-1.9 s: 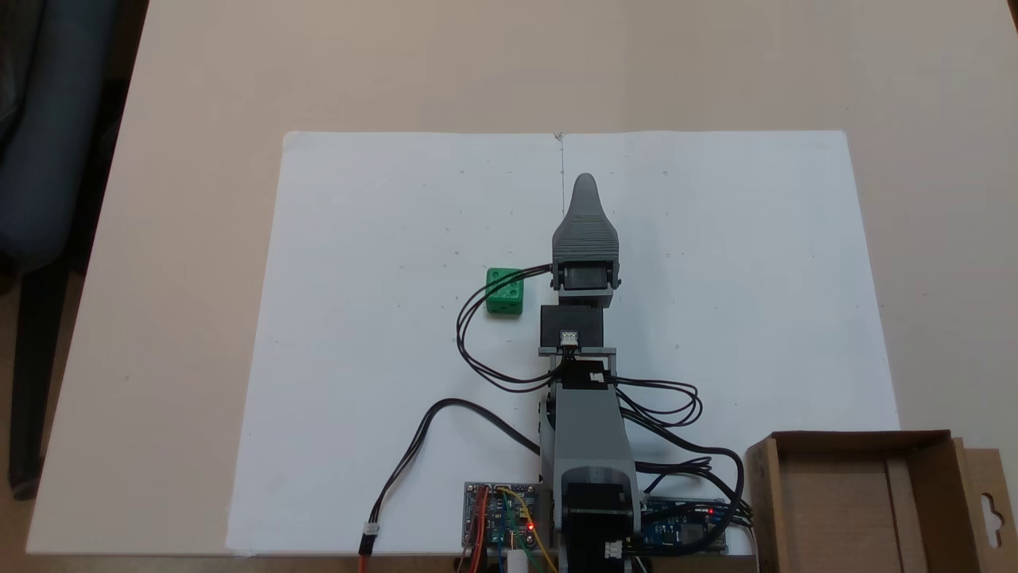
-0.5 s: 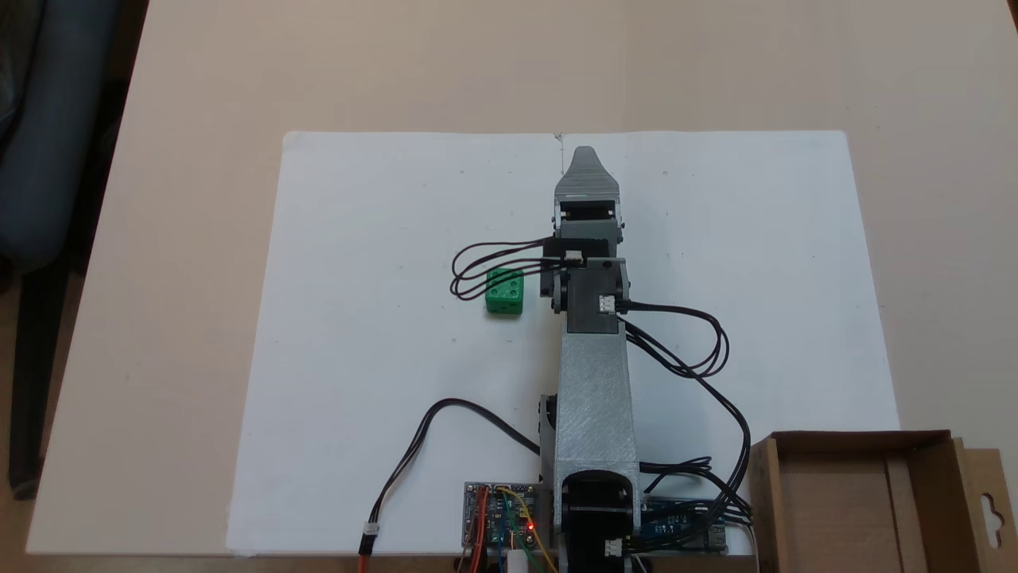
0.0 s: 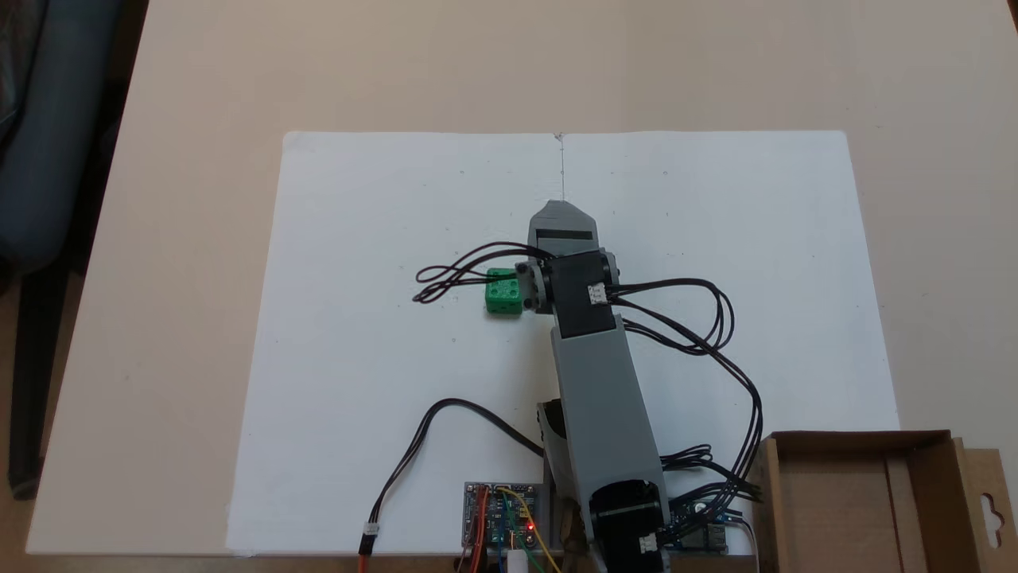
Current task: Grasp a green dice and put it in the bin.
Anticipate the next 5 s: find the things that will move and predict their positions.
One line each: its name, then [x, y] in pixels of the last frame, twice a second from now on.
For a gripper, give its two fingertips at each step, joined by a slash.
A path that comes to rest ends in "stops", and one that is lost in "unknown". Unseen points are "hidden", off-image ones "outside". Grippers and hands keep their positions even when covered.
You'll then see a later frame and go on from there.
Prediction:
gripper: [553, 180]/[546, 241] [537, 191]/[528, 252] [514, 197]/[510, 257] [493, 199]/[490, 256] [500, 199]/[491, 255] [505, 198]/[494, 253] [511, 215]/[501, 269] [503, 216]/[494, 269] [504, 230]/[496, 280] [503, 234]/[494, 282] [506, 241]/[498, 288]

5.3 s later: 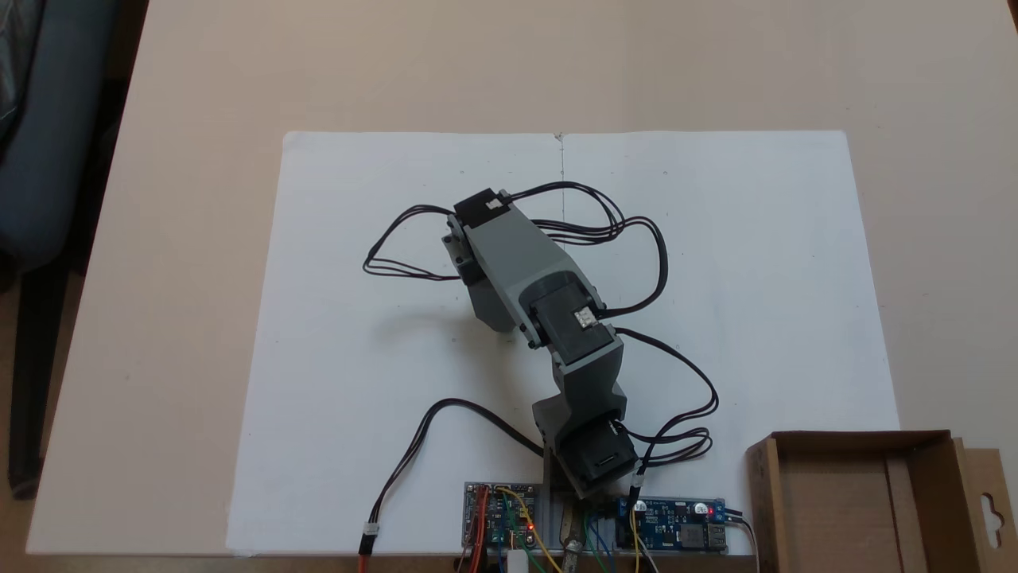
gripper: [506, 244]/[498, 290] [506, 245]/[498, 291] [506, 245]/[498, 291] [505, 243]/[501, 290] [512, 241]/[507, 288] [507, 252]/[504, 281] [506, 244]/[503, 269] [582, 122]/[571, 150] [810, 193]/[784, 215] [949, 390]/[912, 399] [977, 493]/[935, 496]

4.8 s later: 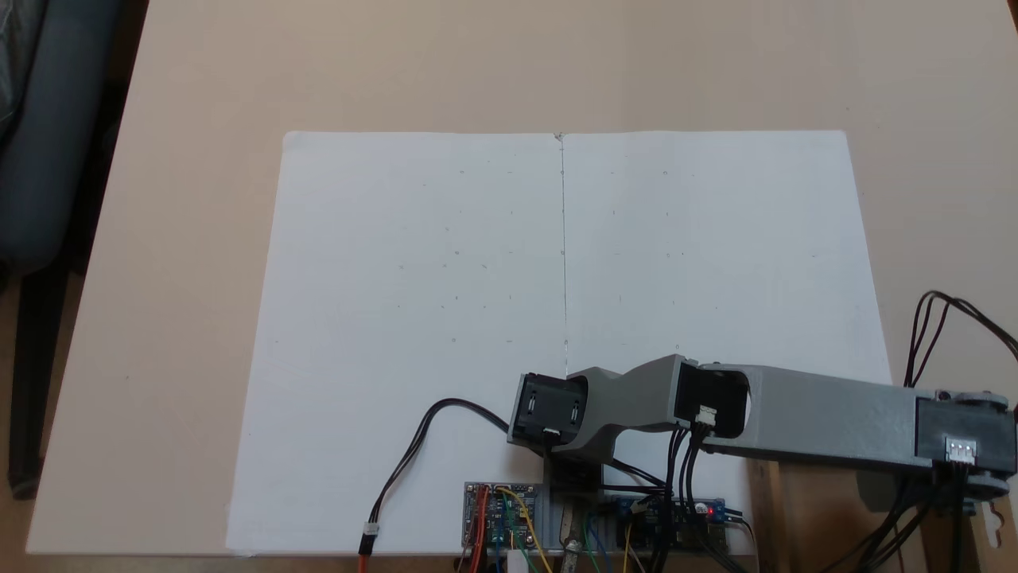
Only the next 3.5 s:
green dice: hidden [878, 522] [870, 549] stops
gripper: [979, 480]/[937, 483] outside/[946, 499] outside/[952, 270] outside/[636, 63] [581, 121]/[577, 177] [581, 163]/[577, 207] [584, 201]/[579, 237] [590, 186]/[584, 203]

